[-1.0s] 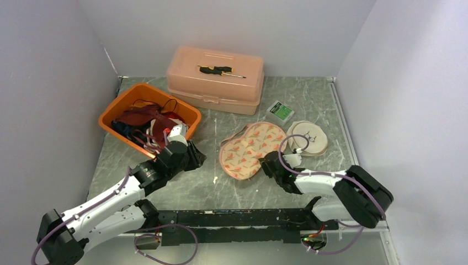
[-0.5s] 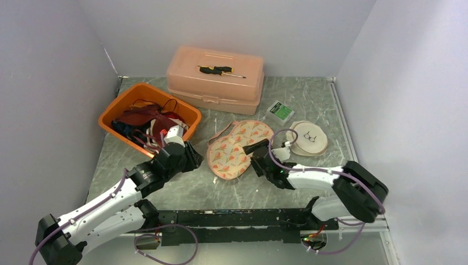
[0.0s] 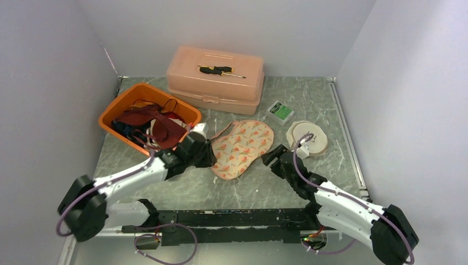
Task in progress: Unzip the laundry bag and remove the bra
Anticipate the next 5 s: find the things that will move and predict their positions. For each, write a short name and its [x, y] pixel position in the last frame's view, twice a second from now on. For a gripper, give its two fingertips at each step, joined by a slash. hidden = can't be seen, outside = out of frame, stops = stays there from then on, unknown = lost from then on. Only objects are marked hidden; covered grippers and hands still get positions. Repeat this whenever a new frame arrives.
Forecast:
robot's left gripper: [211, 160]/[216, 160] [215, 152]/[218, 152] [214, 150]/[217, 150] [214, 150]/[217, 150] [217, 145]/[226, 144] [227, 160]/[234, 161] [224, 161]/[230, 161] [219, 163]/[226, 164] [207, 147]/[225, 148] [179, 132]/[201, 133] [156, 136]/[180, 138]
robot's right gripper: [262, 155]/[272, 163] [260, 156]/[270, 162] [249, 139]/[255, 141] [243, 146]/[248, 148] [242, 144]/[249, 148] [241, 135]/[251, 140] [247, 131]/[253, 134] [246, 130]/[255, 134] [245, 115]/[262, 116] [273, 139]/[287, 140] [280, 141]/[297, 143]

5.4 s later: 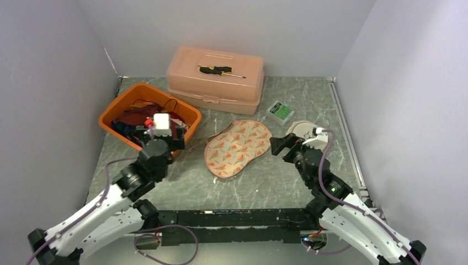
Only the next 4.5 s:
robot's left gripper: [154, 129]/[178, 128] [139, 138]/[160, 134] [142, 128]/[163, 126] [130, 126]/[148, 113] [139, 156]/[148, 138] [147, 161]/[150, 152] [160, 153]/[161, 150] [155, 158]/[165, 140] [183, 149]/[198, 143] [165, 128]/[185, 126]
robot's right gripper: [271, 138]/[289, 143] [277, 132]/[295, 138] [281, 132]/[298, 139] [279, 134]/[297, 140] [276, 134]/[295, 137] [273, 136]/[292, 138] [269, 138]/[288, 140] [269, 139]/[288, 142] [249, 151]/[265, 152] [270, 119]/[291, 126]

